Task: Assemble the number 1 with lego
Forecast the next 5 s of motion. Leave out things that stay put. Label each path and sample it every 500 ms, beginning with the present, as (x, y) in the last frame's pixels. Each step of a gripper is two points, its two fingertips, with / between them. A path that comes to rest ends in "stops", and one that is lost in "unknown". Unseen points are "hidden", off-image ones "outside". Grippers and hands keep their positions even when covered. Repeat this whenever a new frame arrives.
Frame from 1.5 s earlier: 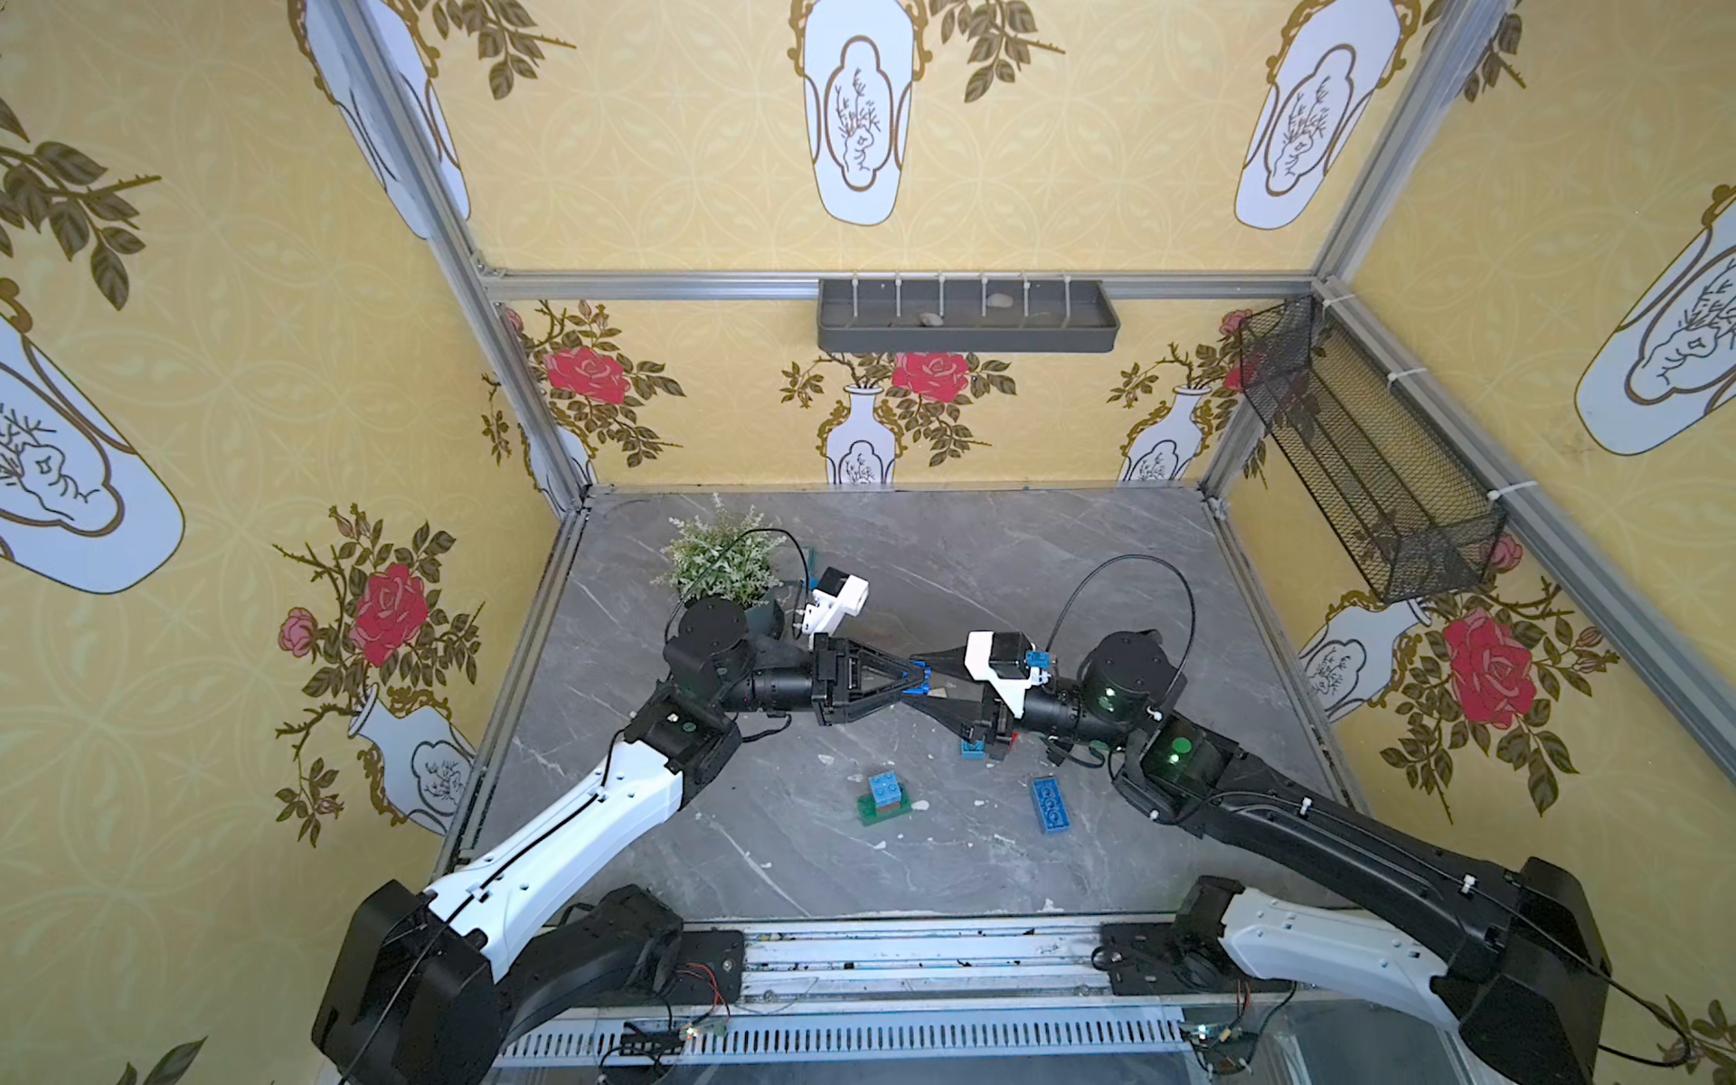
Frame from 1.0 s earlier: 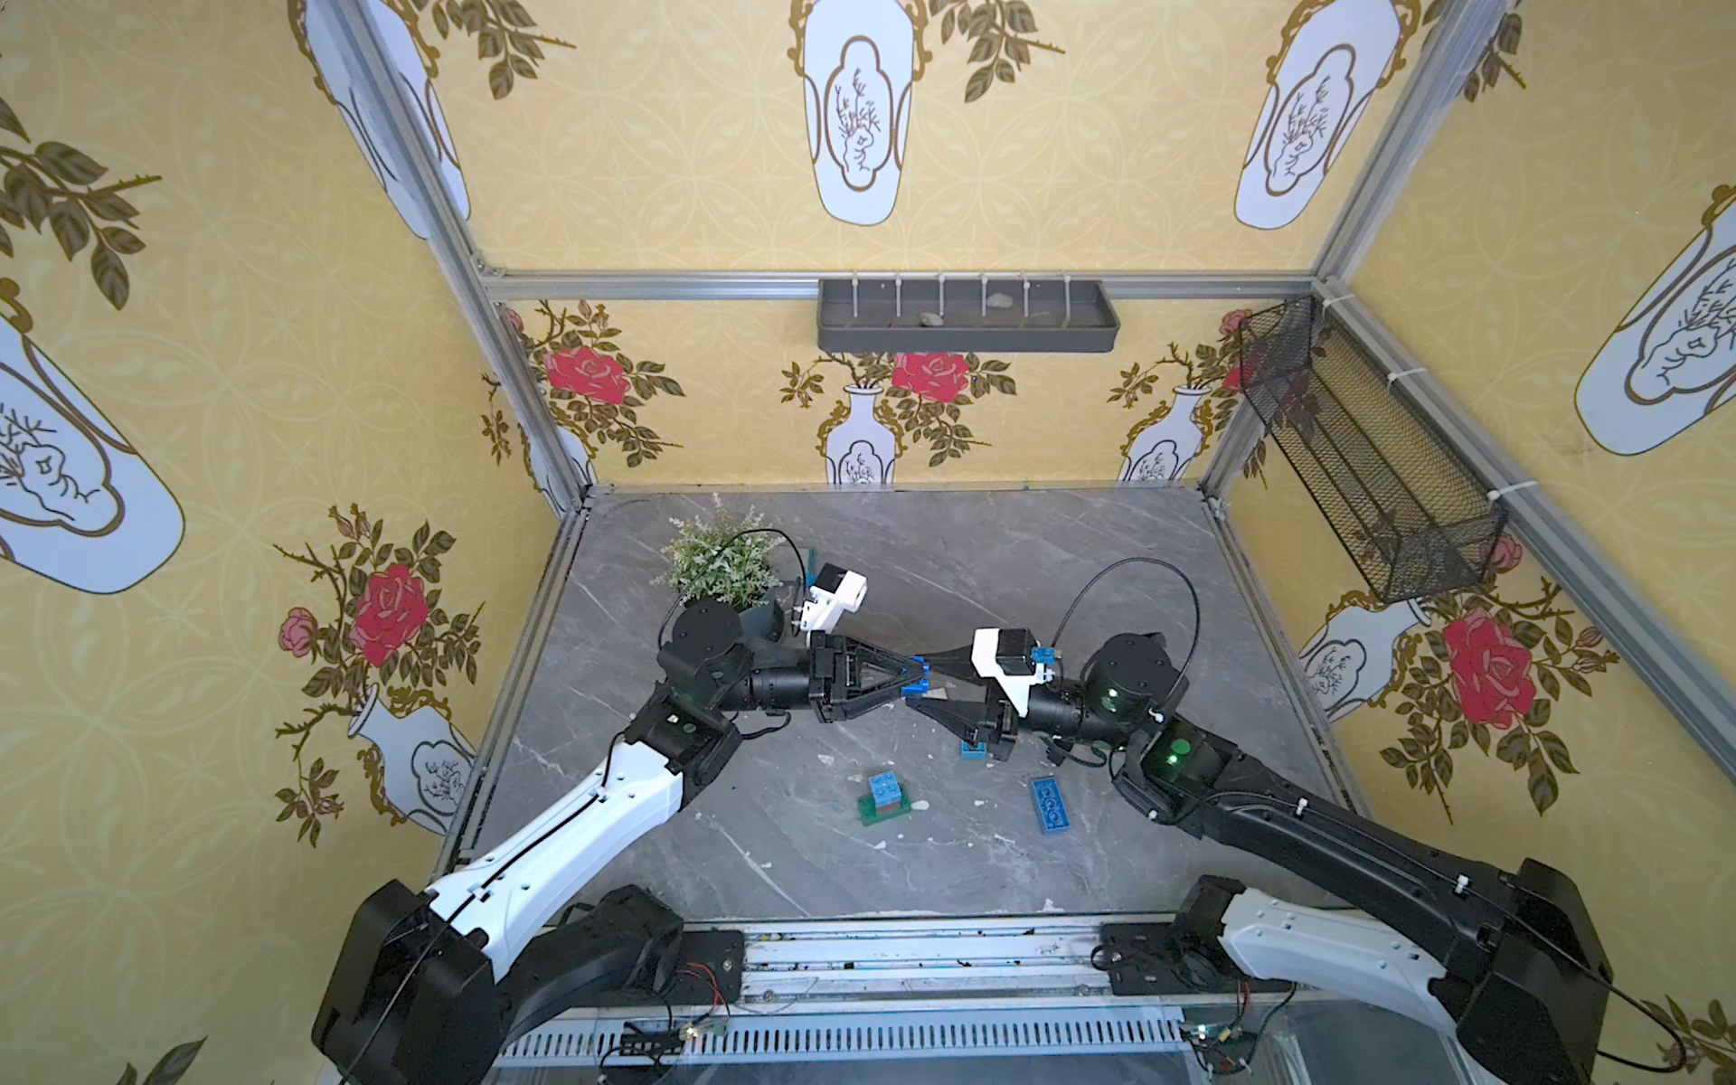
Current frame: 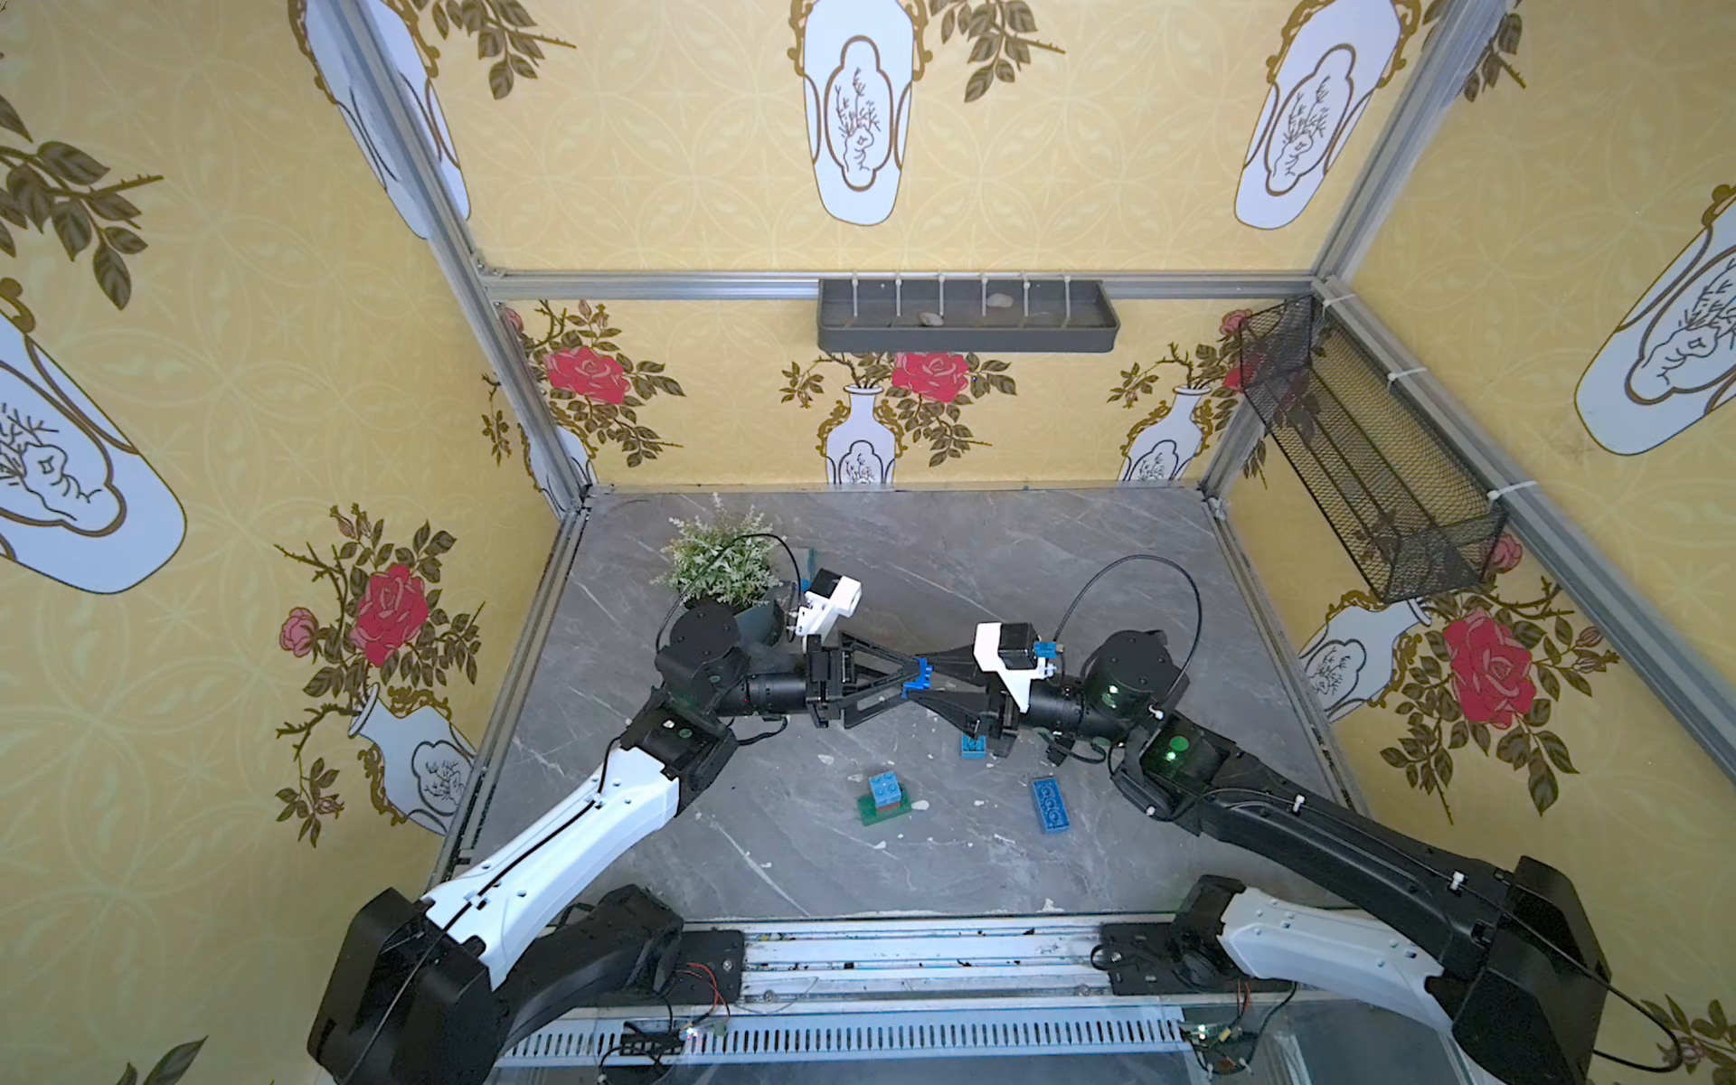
small dark blue lego brick: (920, 675) (902, 716) (885, 757) hidden hidden hidden hidden hidden hidden hidden hidden
robot's left gripper: (914, 689)/(916, 668) (796, 709)/(821, 676) (749, 753)/(778, 714) (718, 770)/(751, 730) (715, 777)/(749, 736) (719, 783)/(751, 741) (724, 783)/(753, 740) (724, 783)/(753, 740) (722, 781)/(751, 739) (719, 781)/(749, 737) (753, 766)/(784, 736)
robot's right gripper: (910, 689)/(915, 661) (898, 717)/(902, 691) (889, 775)/(888, 750) (885, 783)/(879, 759) (886, 793)/(878, 770) (888, 796)/(881, 773) (888, 797)/(881, 774) (891, 805)/(888, 781) (892, 809)/(888, 786) (873, 817)/(868, 758) (874, 755)/(903, 711)

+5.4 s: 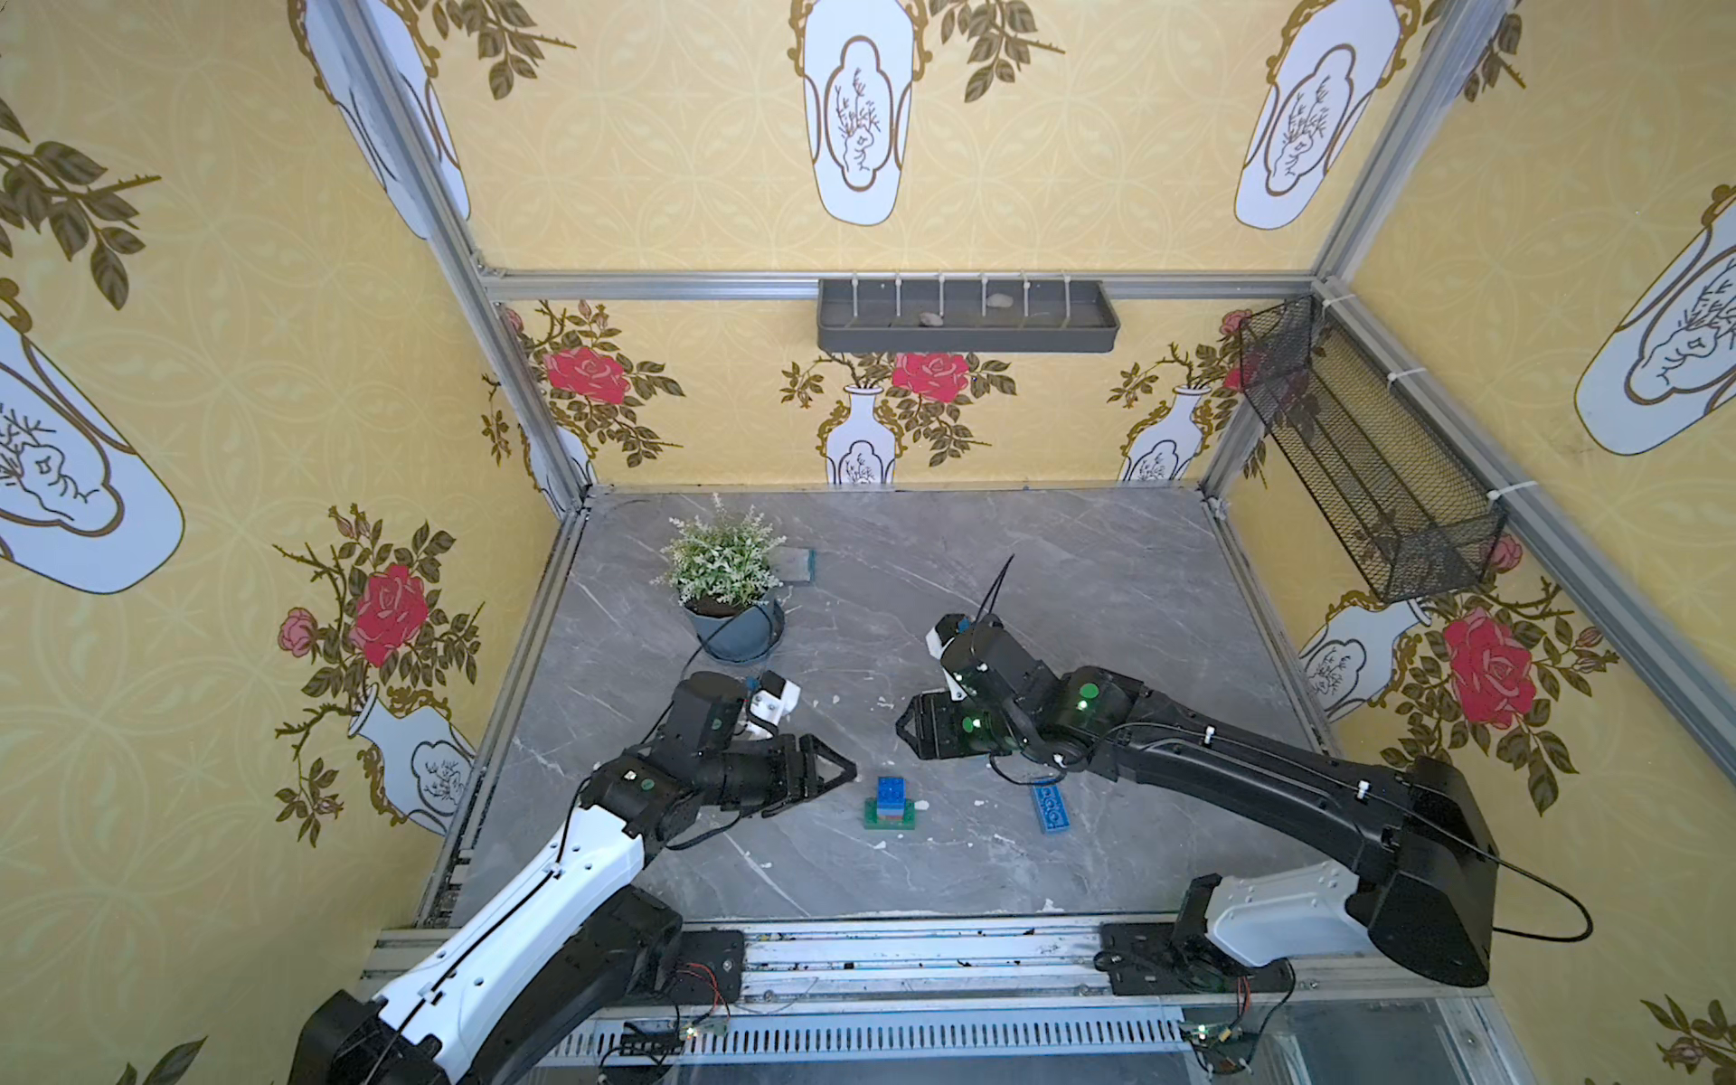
robot's left gripper: (825, 784)/(854, 771) (860, 790)/(879, 782) (867, 786)/(879, 780) (869, 795)/(880, 790) (870, 795)/(881, 789) (875, 796)/(886, 791) (876, 800)/(887, 794) (875, 801)/(887, 795) (872, 799)/(886, 793) (864, 768)/(889, 763) (838, 802)/(880, 818)
robot's right gripper: (897, 729)/(937, 725) (890, 775)/(921, 775) (889, 782)/(911, 783) (884, 787)/(906, 787) (889, 789)/(907, 789) (895, 793)/(909, 794) (899, 799)/(910, 799) (899, 800)/(910, 800) (893, 800)/(912, 800) (886, 780)/(922, 778) (950, 715)/(988, 716)

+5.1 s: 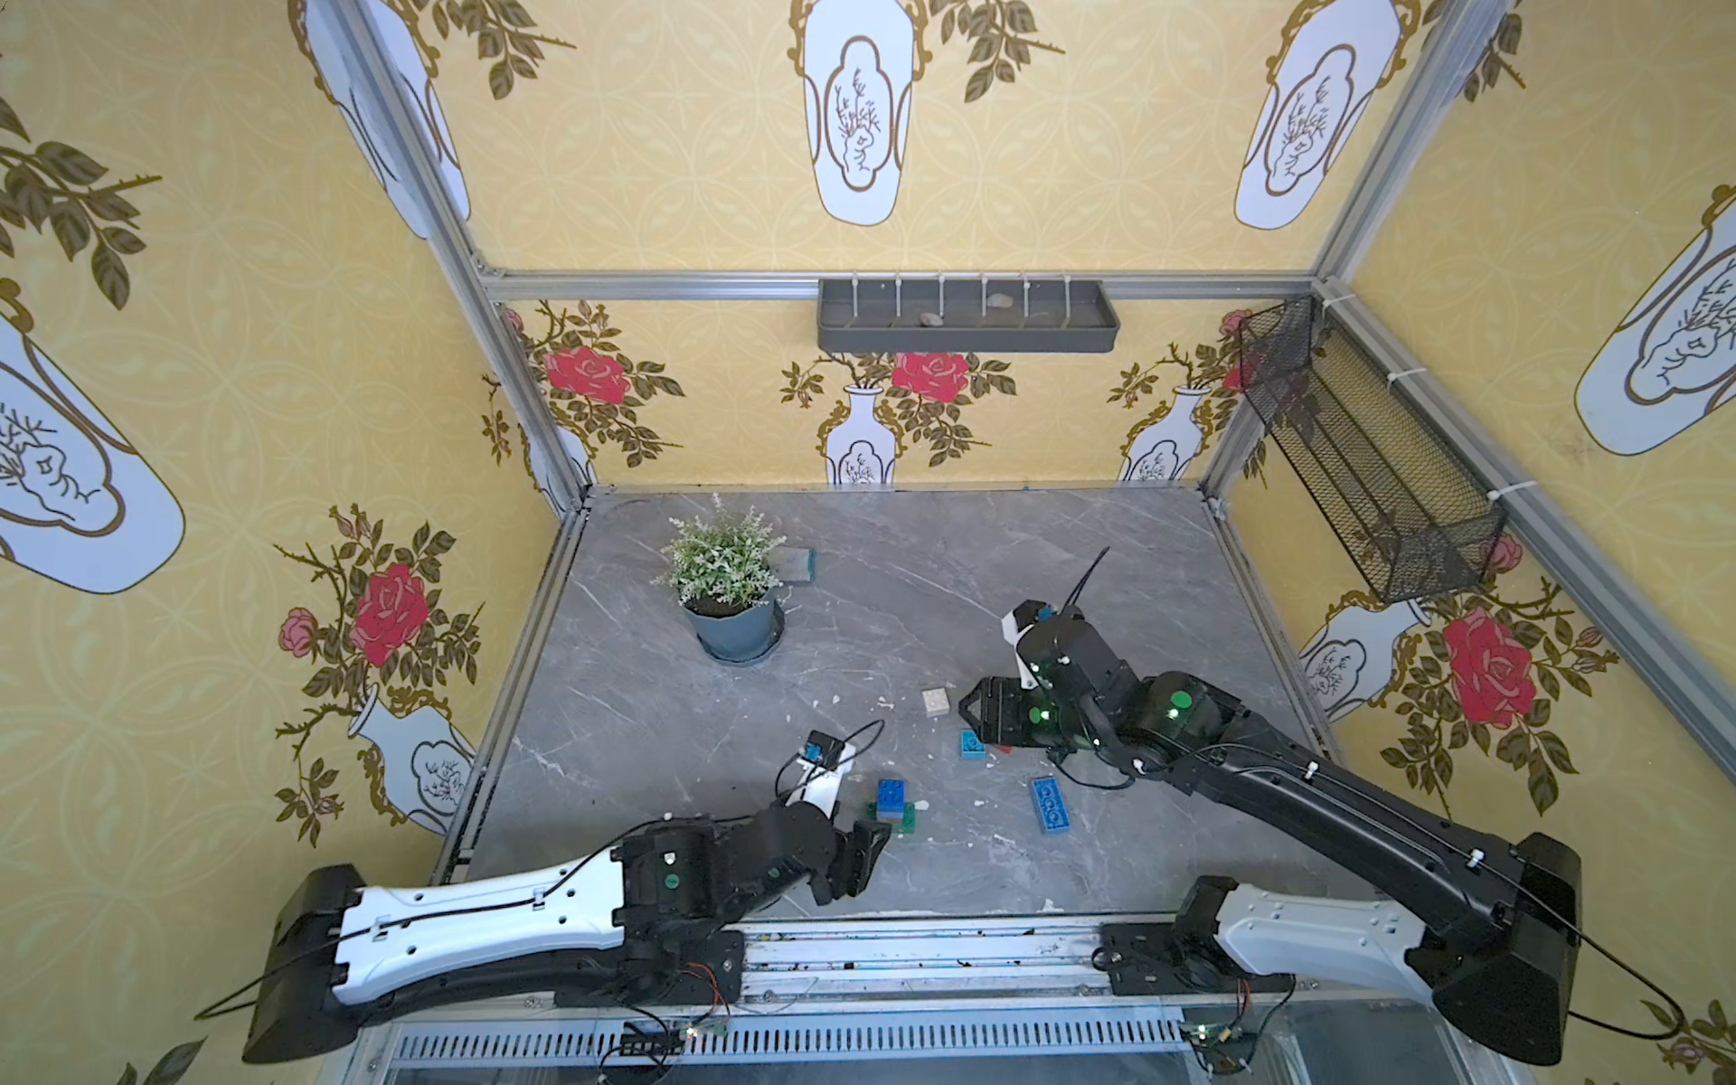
green, orange and light blue lego stack: (890, 811) (892, 811) (894, 813) (898, 814) hidden hidden hidden hidden hidden (816, 778) (818, 780)
robot's left gripper: (841, 808)/(889, 830) (864, 810)/(925, 825) (849, 832)/(914, 824) (858, 825)/(921, 817) (867, 817)/(916, 809) (869, 808)/(908, 802) (876, 805)/(903, 801) (877, 804)/(902, 801) (842, 784)/(868, 784) (807, 751)/(831, 755) (812, 750)/(834, 756)
robot's right gripper: (962, 707)/(999, 709) (996, 679)/(1032, 682) (1008, 701)/(1041, 702) (1011, 711)/(1044, 712) (1008, 711)/(1039, 710) (1007, 712)/(1037, 712) (1006, 716)/(1034, 716) (1005, 717)/(1032, 717) (1009, 720)/(1037, 722) (1008, 711)/(1036, 715) (1010, 697)/(1039, 704)

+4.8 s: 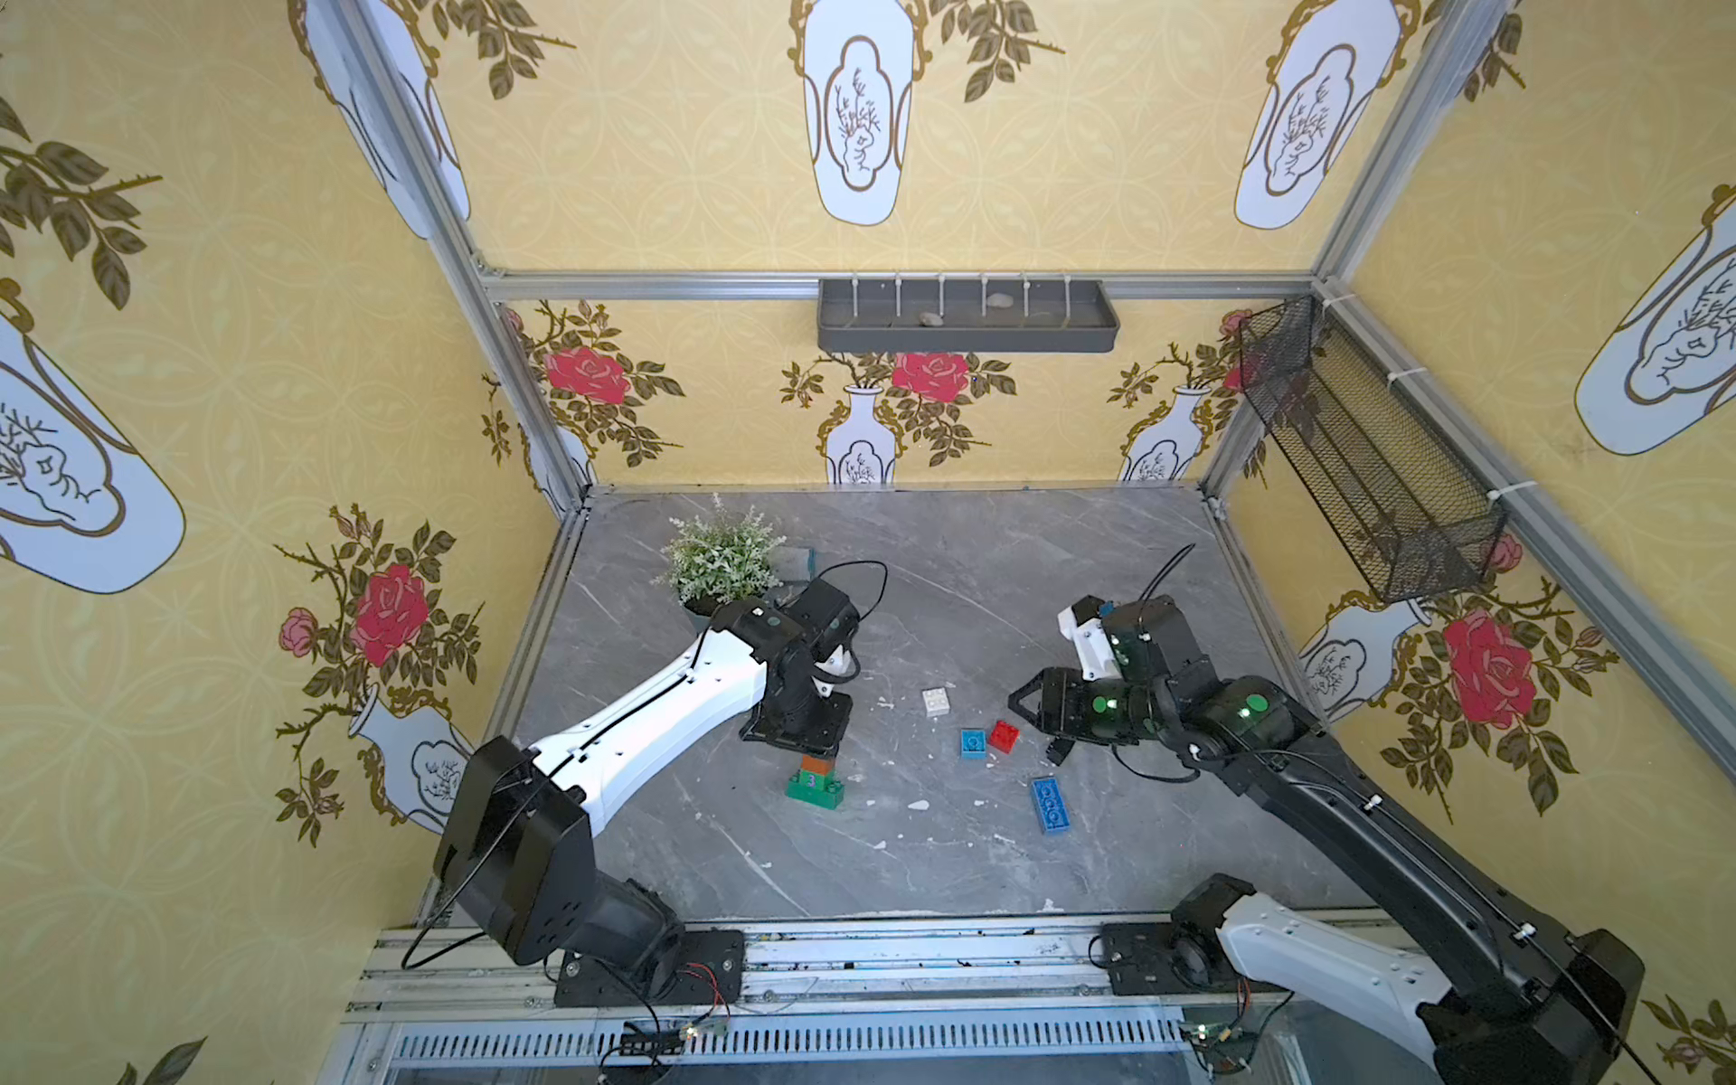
long blue lego brick: (1050, 803) (1050, 803) (1050, 803) (1050, 803) (1050, 803) (1050, 803) (1050, 803) (1050, 803) (1050, 803) (1045, 805) (969, 751)
robot's left gripper: (811, 748)/(833, 754) (819, 758)/(841, 763) (815, 766)/(837, 771) (808, 759)/(830, 762) (801, 762)/(829, 766) (795, 746)/(831, 751) (793, 677)/(829, 679) (791, 650)/(827, 651) (797, 622)/(834, 625) (791, 619)/(828, 621) (804, 630)/(843, 630)
robot's right gripper: (1010, 702)/(1038, 708) (1015, 698)/(1042, 706) (1026, 700)/(1053, 709) (1027, 702)/(1055, 711) (1028, 703)/(1055, 712) (1030, 700)/(1059, 710) (1029, 688)/(1062, 697) (1027, 777)/(1071, 789) (1023, 801)/(1064, 809) (1033, 804)/(1057, 807) (960, 747)/(981, 741)

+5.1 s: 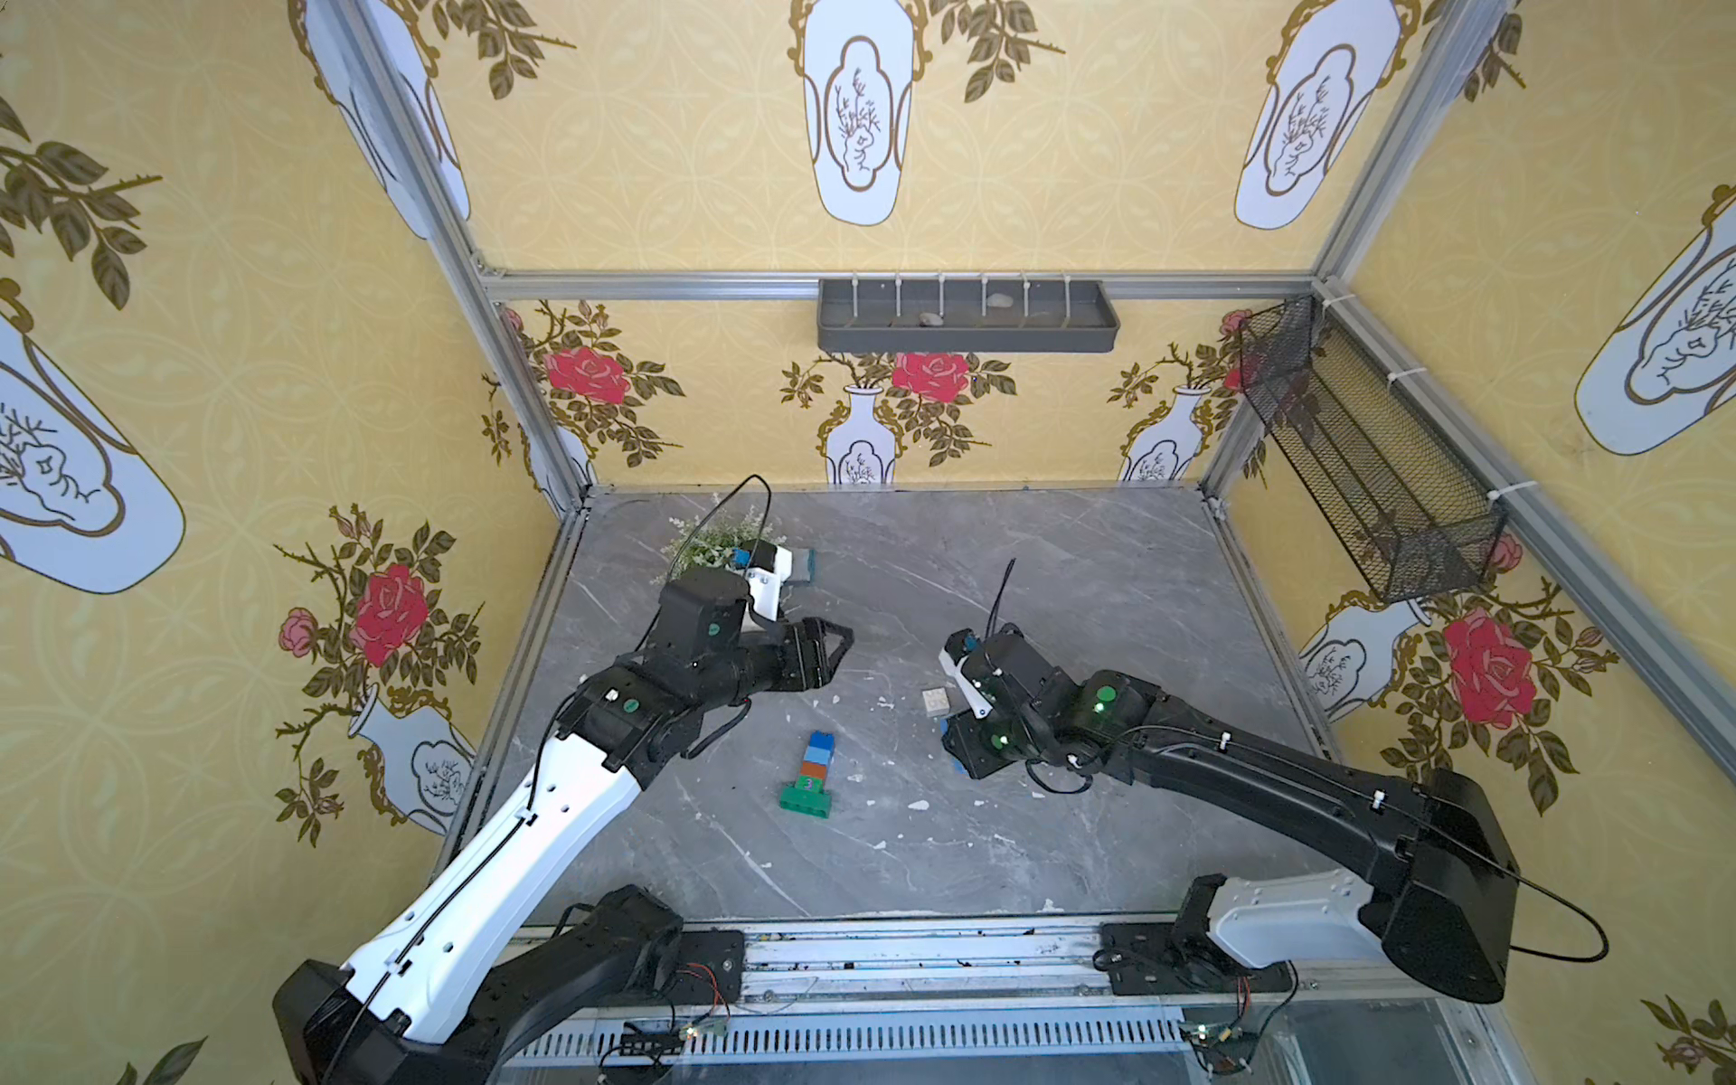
long blue lego brick: (958, 743) (898, 705) (868, 719) (868, 719) (863, 724) (855, 733) (849, 739) (854, 737) (890, 717) (903, 712) (883, 725)
robot's left gripper: (812, 638)/(852, 637) (846, 731)/(878, 716) (859, 730)/(880, 716) (864, 726)/(876, 718) (856, 721)/(868, 712) (848, 740)/(853, 723) (848, 750)/(850, 731) (844, 748)/(844, 726) (773, 700)/(781, 660) (793, 699)/(827, 728) (851, 722)/(860, 751)
robot's right gripper: (946, 743)/(966, 734) (889, 722)/(901, 701) (870, 743)/(878, 718) (867, 750)/(875, 724) (885, 751)/(904, 699) (890, 757)/(900, 701) (867, 762)/(871, 720) (859, 744)/(861, 726) (886, 714)/(892, 696) (906, 731)/(907, 715) (886, 749)/(883, 734)

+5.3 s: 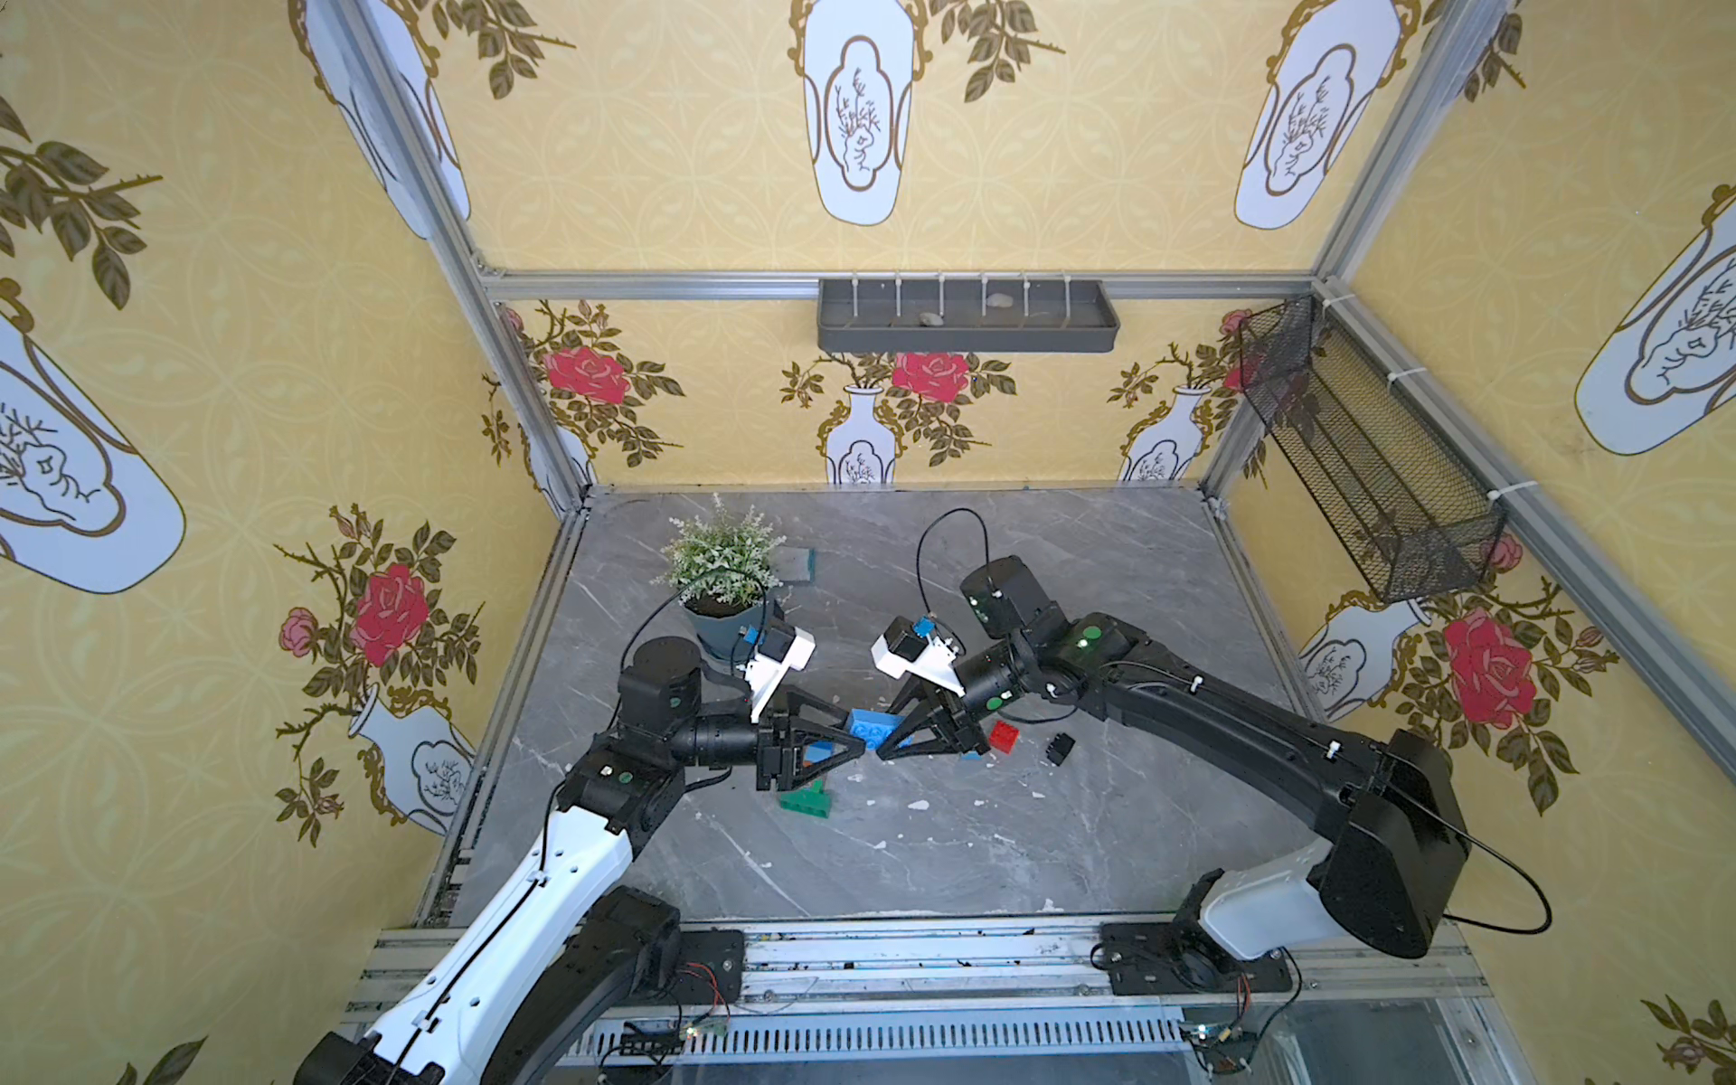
long blue lego brick: (873, 730) (872, 725) (871, 719) (867, 720) (865, 718) (889, 751) (925, 806) (925, 814) stops
robot's left gripper: (855, 722)/(862, 746) (860, 724)/(863, 735) (855, 709)/(859, 714) (855, 707)/(860, 706) (855, 712)/(859, 710) (833, 709)/(859, 705) (737, 723)/(781, 696) (719, 732)/(763, 699) stops
robot's right gripper: (879, 752)/(875, 737) (873, 756)/(869, 743) (901, 759)/(902, 712) (869, 745)/(873, 695) (867, 733)/(871, 701) (888, 749)/(890, 721) (929, 830)/(929, 804) (927, 829)/(928, 806) (925, 839)/(928, 789) (930, 834)/(939, 781) (938, 840)/(944, 789)

